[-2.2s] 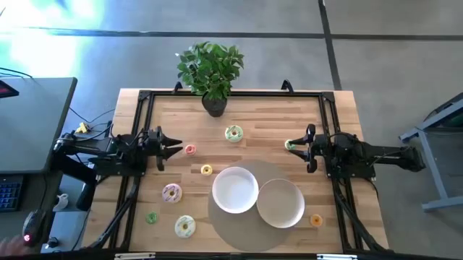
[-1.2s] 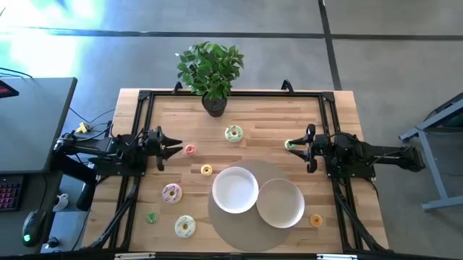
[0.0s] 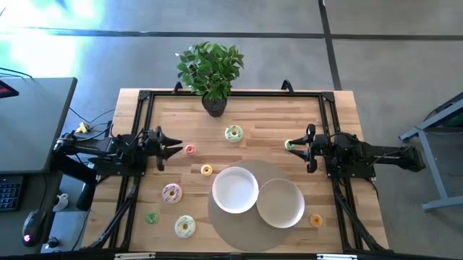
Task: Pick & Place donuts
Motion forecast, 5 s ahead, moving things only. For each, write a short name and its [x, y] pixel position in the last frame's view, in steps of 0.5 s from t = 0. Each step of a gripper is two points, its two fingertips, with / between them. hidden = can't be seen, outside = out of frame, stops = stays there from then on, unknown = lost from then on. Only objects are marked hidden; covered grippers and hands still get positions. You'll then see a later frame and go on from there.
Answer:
robot's left gripper: [182, 142]/[183, 148] [182, 142]/[183, 148] [182, 142]/[183, 148] [182, 142]/[183, 148] [182, 142]/[183, 148] [182, 142]/[183, 148] [182, 142]/[183, 148] [182, 142]/[183, 147] [178, 130]/[180, 135] [178, 131]/[181, 136] [167, 117]/[170, 123]
robot's right gripper: [288, 150]/[288, 143] [288, 150]/[288, 143] [288, 150]/[288, 143] [288, 150]/[288, 143] [288, 150]/[289, 142] [288, 150]/[289, 142] [289, 147]/[289, 141] [295, 150]/[293, 142] [292, 176]/[292, 170] [306, 208]/[309, 203] [310, 219]/[314, 214]

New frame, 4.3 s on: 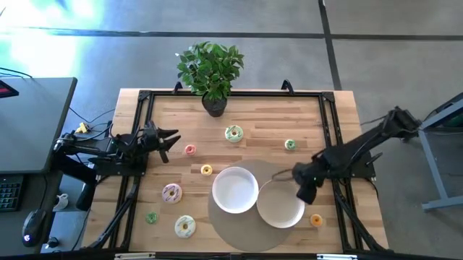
small orange donut: [316, 220] [316, 220] hidden hidden hidden hidden [288, 192] [285, 192] stops
robot's left gripper: [178, 131]/[181, 136] [174, 123]/[177, 129] [169, 119]/[173, 125] [171, 123]/[173, 128] [174, 128]/[174, 133] [174, 128]/[174, 133] [178, 133]/[179, 137] [174, 130]/[174, 135] [182, 129]/[182, 135] [205, 138]/[206, 145] [215, 136]/[217, 142]
robot's right gripper: [306, 195]/[308, 190] [311, 220]/[315, 215] [315, 221]/[319, 216] [316, 218]/[320, 213] [315, 219]/[318, 214] [314, 218]/[315, 217] [287, 183]/[287, 183] [285, 193]/[286, 189] [286, 159]/[289, 152] [284, 150]/[288, 144] [287, 148]/[290, 144]

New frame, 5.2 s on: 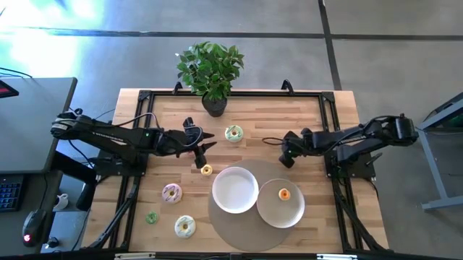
small green donut: hidden [271, 170] [276, 188] [272, 192] [270, 199] stops
small yellow donut: [206, 170] [206, 170] [206, 170] [206, 170] [208, 170] [212, 170] [217, 170] [229, 171] [242, 178] [248, 177] [249, 175]
robot's left gripper: [215, 136]/[217, 142] [214, 136]/[217, 142] [214, 136]/[216, 142] [212, 144]/[214, 150] [203, 157]/[205, 163] [203, 163]/[205, 169] [206, 168]/[206, 169] [231, 168]/[231, 168] [241, 177]/[241, 177] [248, 171]/[248, 171] [249, 169]/[249, 170]
robot's right gripper: [288, 148]/[288, 148] [272, 174]/[272, 174] [277, 191]/[277, 190] [276, 194]/[275, 188] [260, 172]/[261, 165] [257, 166]/[257, 159] [257, 166]/[257, 159] [253, 173]/[251, 167] [253, 178]/[251, 173] [253, 180]/[251, 175] [252, 177]/[252, 177]

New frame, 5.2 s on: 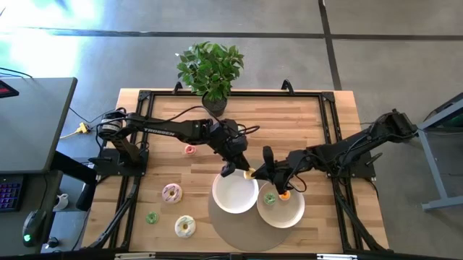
small yellow donut: [250, 174] [263, 177] [275, 184] [278, 186] stops
small pink donut: [190, 149] [190, 149] [190, 149] [190, 149] [190, 149] [190, 149] [193, 151] [206, 156] [220, 162] [235, 167] [250, 169]
robot's left gripper: [250, 167]/[249, 169] [250, 160]/[250, 165] [248, 160]/[248, 166] [224, 152]/[224, 158] [187, 139]/[189, 146] [183, 149]/[187, 155] [188, 152]/[191, 157] [192, 152]/[195, 157] [199, 154]/[200, 155] [233, 167]/[233, 167] [249, 171]/[249, 171]
robot's right gripper: [252, 177]/[252, 176] [264, 180]/[264, 179] [277, 186]/[277, 186] [278, 188]/[278, 188] [278, 193]/[276, 188] [271, 189]/[269, 184] [256, 162]/[257, 156] [255, 160]/[255, 153] [255, 161]/[255, 155] [257, 171]/[256, 165] [257, 170]/[255, 164]

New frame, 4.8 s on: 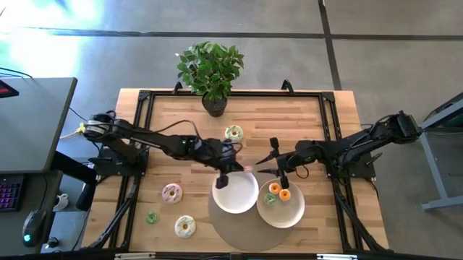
small pink donut: [247, 169] [253, 168] [252, 166] [257, 172] [261, 178] [265, 184] [272, 192] [278, 201] [282, 206] stops
robot's left gripper: [244, 170]/[244, 170] [252, 167]/[252, 167] [251, 163]/[251, 163] [253, 163]/[253, 163] [253, 165]/[253, 167] [248, 157]/[248, 165] [235, 161]/[236, 167] [210, 176]/[212, 182] [187, 179]/[189, 185] [174, 198]/[178, 204] [158, 220]/[164, 224]
robot's right gripper: [257, 171]/[256, 165] [257, 171]/[256, 164] [257, 170]/[256, 164] [257, 167]/[256, 165] [258, 167]/[258, 167] [269, 185]/[269, 185] [284, 205]/[284, 204] [285, 207]/[284, 205] [276, 211]/[273, 205] [257, 175]/[257, 170] [253, 158]/[253, 154]

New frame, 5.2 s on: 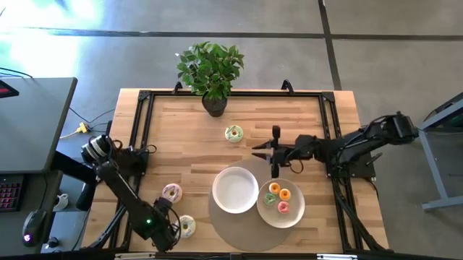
robot's left gripper: [155, 222]/[161, 226] [154, 220]/[160, 223] [163, 209]/[164, 209] [164, 213]/[164, 214] [159, 221]/[164, 226] [147, 226]/[154, 228] [146, 222]/[152, 224] [148, 219]/[149, 219] [178, 201]/[178, 201] [238, 183]/[238, 184] [252, 176]/[252, 176]
robot's right gripper: [252, 154]/[252, 150] [252, 152]/[252, 148] [254, 164]/[253, 160] [255, 168]/[254, 164] [255, 169]/[254, 164] [256, 164]/[255, 160] [255, 166]/[254, 161] [255, 166]/[254, 161] [257, 174]/[254, 168] [260, 184]/[256, 175] [257, 174]/[255, 165]

